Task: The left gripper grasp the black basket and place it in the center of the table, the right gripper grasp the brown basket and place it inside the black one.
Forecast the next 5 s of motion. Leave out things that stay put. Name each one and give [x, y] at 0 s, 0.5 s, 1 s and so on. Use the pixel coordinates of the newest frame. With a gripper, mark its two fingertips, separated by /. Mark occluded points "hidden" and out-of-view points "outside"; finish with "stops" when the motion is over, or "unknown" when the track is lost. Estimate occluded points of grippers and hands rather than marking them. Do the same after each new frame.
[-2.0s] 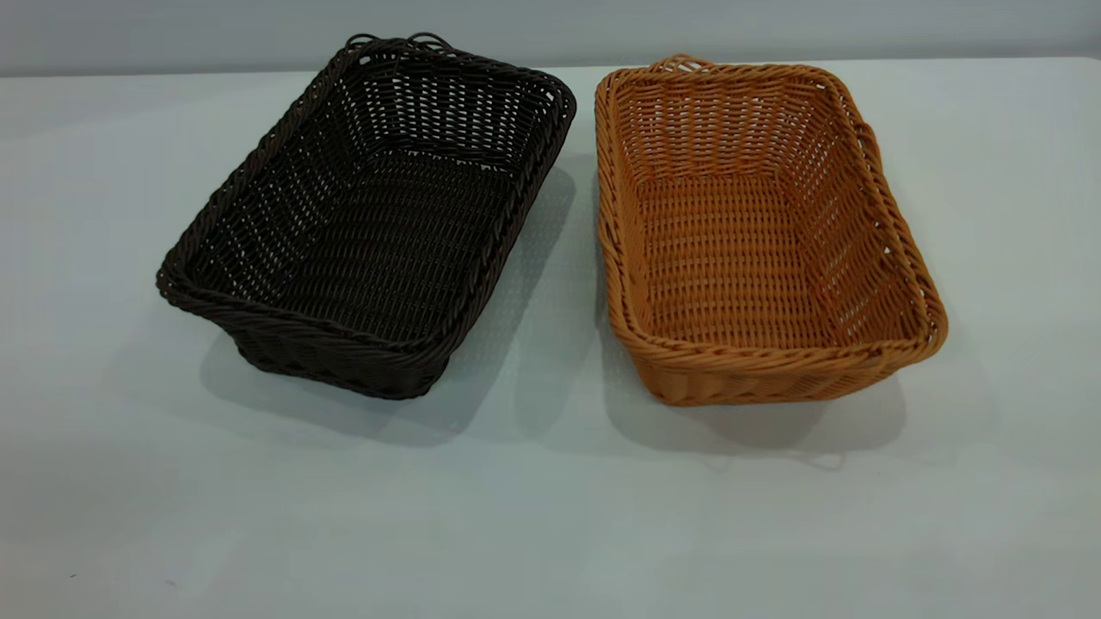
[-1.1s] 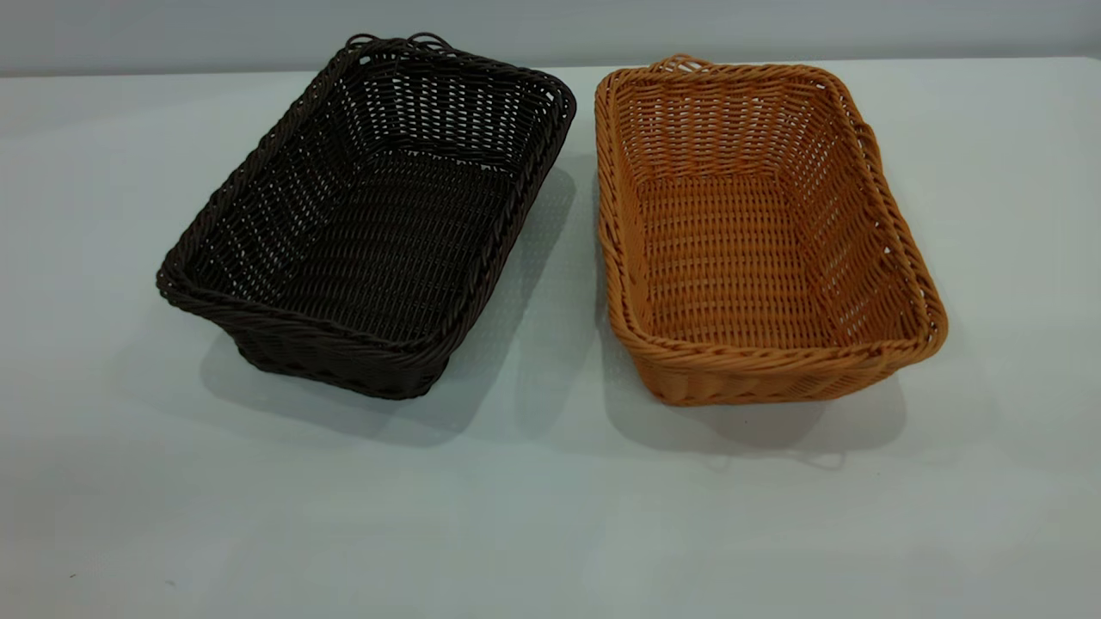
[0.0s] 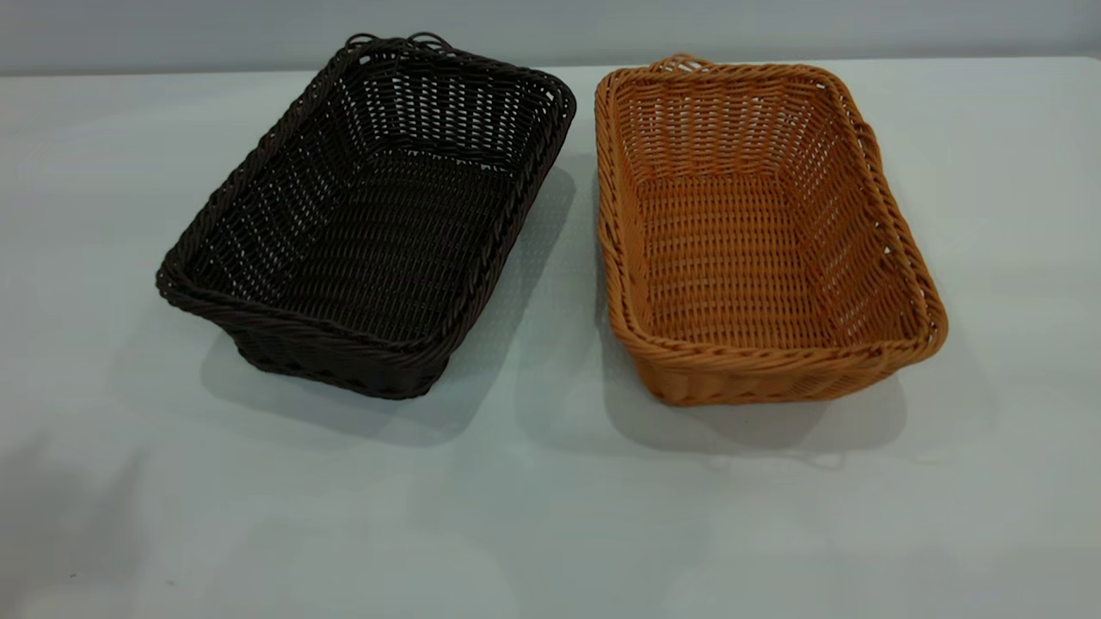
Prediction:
black wicker basket: [372, 220] [372, 220] [372, 220] [357, 171] [343, 121] [332, 95] [310, 95] [375, 172] [451, 248] [498, 272] [501, 267]
brown wicker basket: [759, 234] [759, 234] [759, 234] [759, 234] [759, 234] [757, 231] [705, 199] [798, 94] [889, 6] [873, 10] [789, 42]
robot's left gripper: outside outside [270, 107]/[328, 116] [310, 187]/[342, 193] [300, 53]/[308, 56] outside outside [319, 29]/[325, 36] [519, 159]/[518, 168] [552, 142]/[552, 186] outside/[344, 5]
robot's right gripper: outside outside outside outside [921, 271]/[1003, 338] [740, 339]/[800, 410] [797, 324]/[804, 332] [973, 27]/[977, 36] [997, 22]/[1002, 31] [993, 23]/[998, 31] [935, 79]/[941, 88]

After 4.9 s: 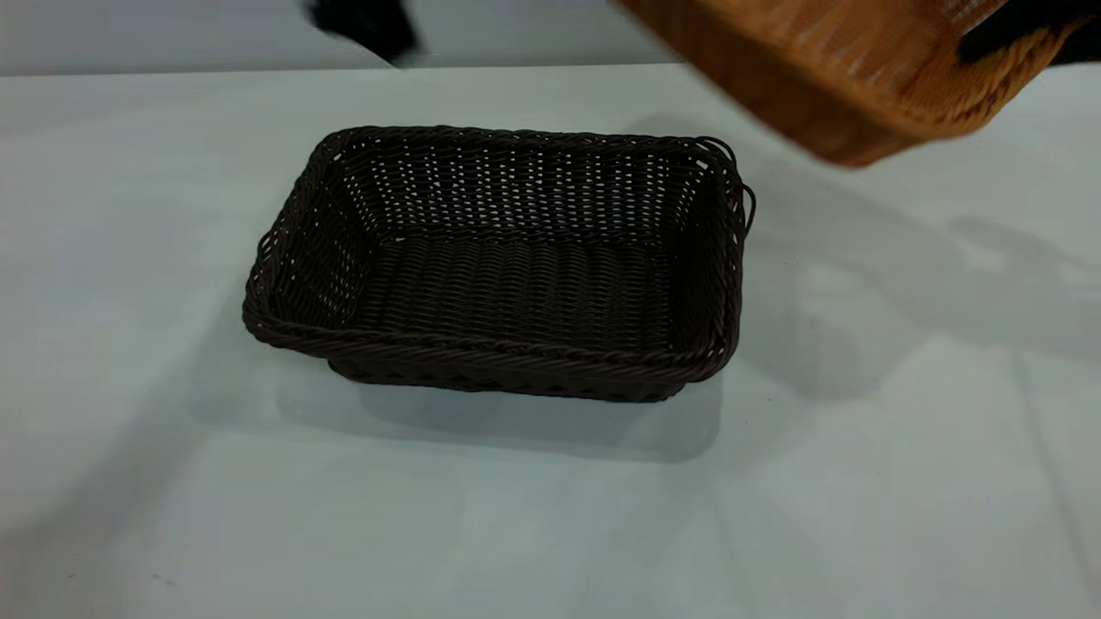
brown wicker basket: [834, 24] [558, 133] [498, 181] [499, 217] stops
robot's left gripper: [384, 2]/[408, 47] outside outside outside outside outside stops
robot's right gripper: [963, 57]/[968, 66] [787, 167]/[796, 174] [694, 199]/[703, 203] [705, 217]/[734, 225] [735, 52]/[819, 64] outside stops

